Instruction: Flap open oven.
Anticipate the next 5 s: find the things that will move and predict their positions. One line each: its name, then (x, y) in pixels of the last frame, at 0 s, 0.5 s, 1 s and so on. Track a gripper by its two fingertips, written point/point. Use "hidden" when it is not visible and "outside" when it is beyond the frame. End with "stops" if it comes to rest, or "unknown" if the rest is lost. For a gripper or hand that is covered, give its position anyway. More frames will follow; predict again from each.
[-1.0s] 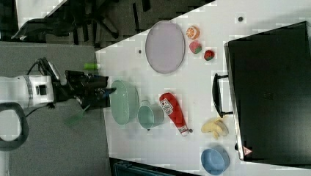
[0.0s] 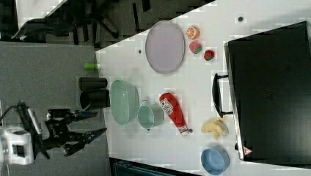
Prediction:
oven door with black handle: (229, 94) (229, 94) (229, 94) (229, 94) (229, 94) (229, 94) (229, 94) (227, 94) (223, 94) (218, 94) (219, 93)
robot gripper: (106, 129)/(97, 114) (122, 128)/(118, 121) (149, 121)/(146, 117) (179, 112)/(176, 108) (210, 103)/(206, 100) (221, 101)/(216, 99) (228, 100)/(223, 99) (227, 100)/(222, 99) (217, 98)/(213, 98) (207, 97)/(204, 97) (202, 94)/(200, 93)

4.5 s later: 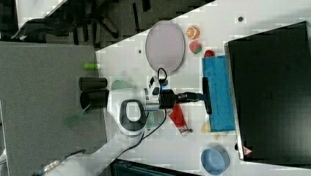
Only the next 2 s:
robot gripper: (207, 97)/(204, 97) (202, 94)/(200, 93) (198, 91)/(195, 90) (170, 87)/(168, 85) (122, 85)/(120, 80)

